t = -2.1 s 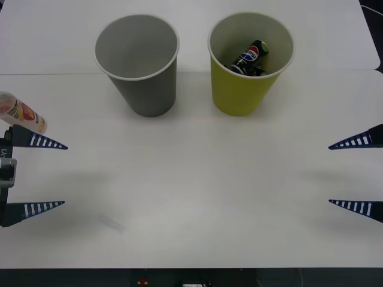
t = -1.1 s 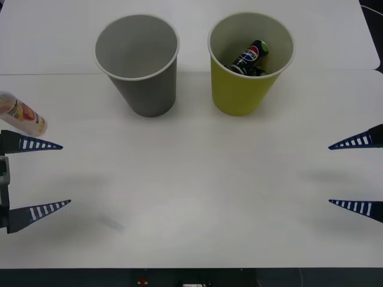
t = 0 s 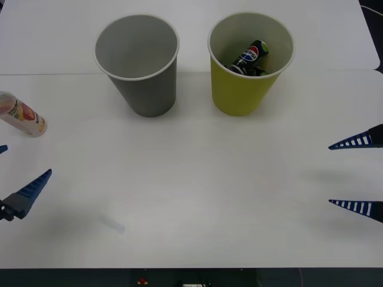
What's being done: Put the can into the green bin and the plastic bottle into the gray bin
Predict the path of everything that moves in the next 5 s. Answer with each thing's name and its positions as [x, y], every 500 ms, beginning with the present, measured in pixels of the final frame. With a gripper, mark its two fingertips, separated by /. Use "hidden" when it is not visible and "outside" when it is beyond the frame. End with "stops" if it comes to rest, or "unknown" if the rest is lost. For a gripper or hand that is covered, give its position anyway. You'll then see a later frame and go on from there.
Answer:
clear plastic bottle with red cap: [19, 112] [19, 112] [19, 112] [19, 112] [19, 112] [19, 112] [19, 112] [19, 112] [17, 111] [17, 108] [19, 103]
robot's left gripper: [46, 172]/[4, 151] [26, 163]/outside [13, 157]/outside outside [11, 142]/outside [25, 134]/outside [26, 124]/outside [31, 112]/outside [29, 110]/[2, 107] [21, 109]/[12, 108] [27, 102]/[19, 101]

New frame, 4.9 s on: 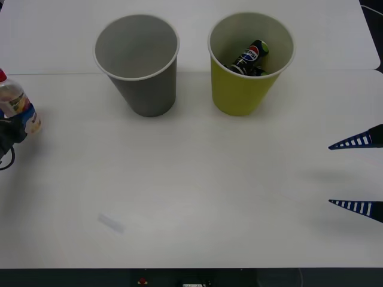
clear plastic bottle with red cap: [18, 105] [25, 97] [29, 94] [29, 70] [29, 43] [70, 18] [116, 13] [129, 16] [145, 61] [141, 62] [141, 67]
robot's left gripper: [25, 104]/[17, 103] [33, 99]/[25, 98] [41, 99]/[33, 98] [41, 88]/[33, 86] [42, 52]/[33, 47] [79, 23]/[71, 17] [123, 18]/[116, 13] [135, 15]/[127, 10] [150, 23]/[119, 2] [134, 24]/[105, 1] [102, 55]/[77, 25]

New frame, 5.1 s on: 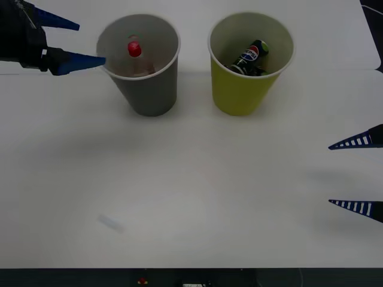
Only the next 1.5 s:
robot's left gripper: [97, 61]/[73, 30] [70, 126]/[56, 85] [44, 185]/[40, 135] [35, 206]/[34, 154]

